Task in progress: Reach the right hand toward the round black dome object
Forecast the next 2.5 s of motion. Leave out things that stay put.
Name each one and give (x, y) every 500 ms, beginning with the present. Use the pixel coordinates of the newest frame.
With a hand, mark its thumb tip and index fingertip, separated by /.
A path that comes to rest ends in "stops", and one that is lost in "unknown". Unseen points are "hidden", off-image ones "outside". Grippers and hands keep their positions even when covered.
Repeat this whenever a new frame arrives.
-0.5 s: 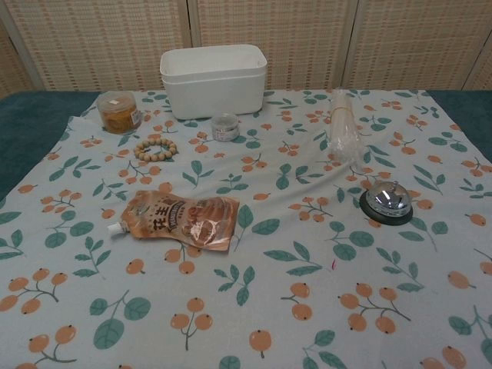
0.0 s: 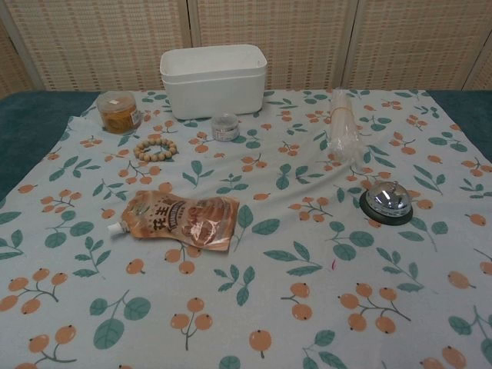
five-fingered robot hand: outside outside (438, 175)/(384, 150) (409, 197)/(362, 175) (441, 180)/(404, 154) (490, 150)/(470, 118)

